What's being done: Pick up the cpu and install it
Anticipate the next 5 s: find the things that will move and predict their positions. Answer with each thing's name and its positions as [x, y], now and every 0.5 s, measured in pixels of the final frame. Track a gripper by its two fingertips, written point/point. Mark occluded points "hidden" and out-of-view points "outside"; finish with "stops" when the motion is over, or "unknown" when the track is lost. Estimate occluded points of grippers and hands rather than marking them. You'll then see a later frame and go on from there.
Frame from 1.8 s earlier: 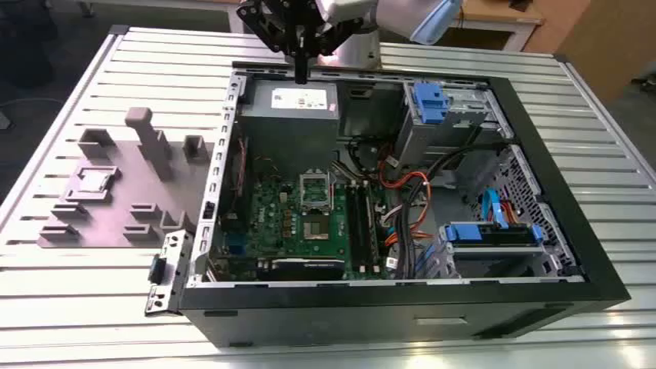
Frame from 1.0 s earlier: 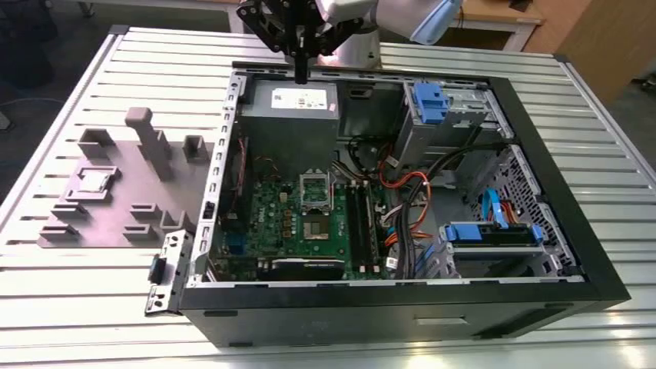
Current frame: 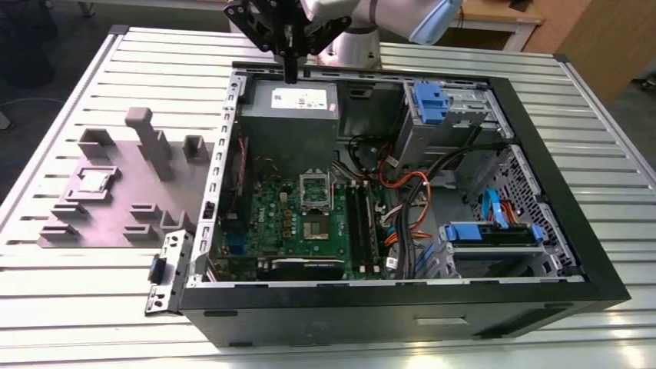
gripper: [292, 82]/[291, 82] [289, 82]/[289, 82] [288, 82]/[288, 82] [285, 82]/[285, 82] [281, 82]/[281, 82] [275, 82]/[275, 82] [270, 82]/[270, 82] [263, 82]/[263, 82] stops

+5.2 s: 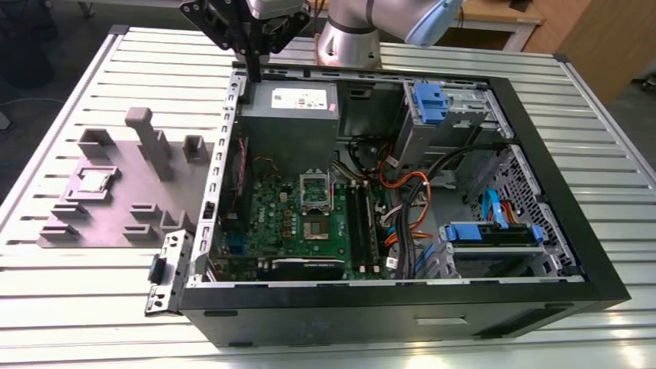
gripper: [258, 82]/[258, 82] [257, 82]/[257, 82] [256, 82]/[256, 82] [255, 82]/[255, 82] [253, 82]/[253, 82] [252, 82]/[251, 82] [251, 82]/[250, 82] [250, 82]/[249, 82] stops

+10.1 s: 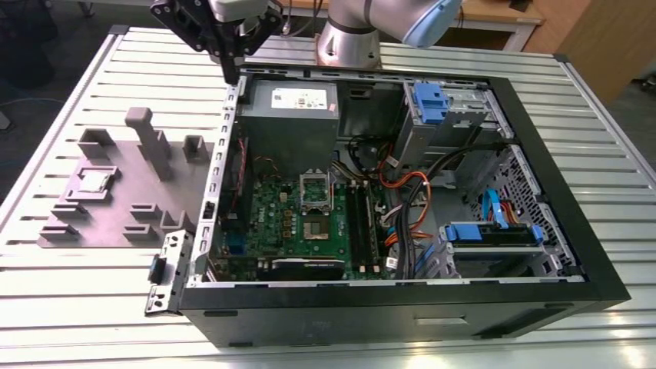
gripper: [235, 84]/[234, 84] [234, 84]/[233, 84] [233, 84]/[232, 84] [232, 84]/[231, 84] [230, 84]/[230, 84] [229, 84]/[229, 84] [228, 85]/[227, 85] [226, 85]/[226, 85] [225, 85]/[225, 85] stops

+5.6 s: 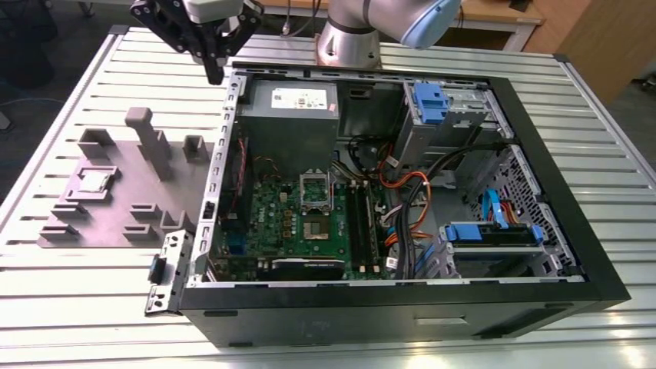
gripper: [219, 85]/[218, 85] [218, 85]/[217, 85] [217, 85]/[216, 85] [213, 85]/[212, 85] [211, 85]/[211, 85] [211, 85]/[210, 85] [209, 85]/[209, 85] [207, 85]/[207, 85] [205, 85]/[204, 85] [202, 85]/[202, 85] [199, 85]/[198, 85]

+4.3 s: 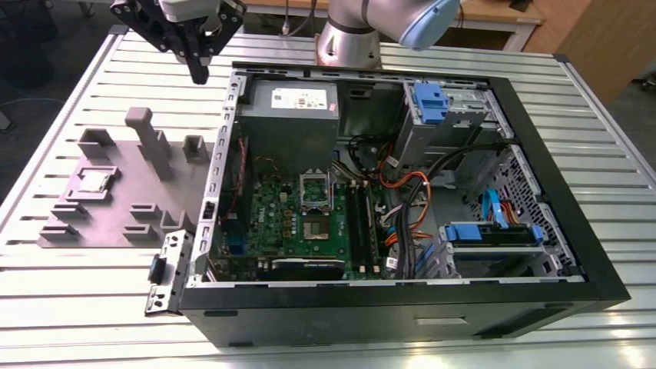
gripper: [203, 85]/[203, 85] [200, 85]/[200, 85] [198, 85]/[198, 85] [197, 85]/[197, 85] [194, 85]/[194, 85] [191, 85]/[191, 84] [189, 84]/[188, 84] [184, 85]/[184, 84] [182, 85]/[181, 85] stops

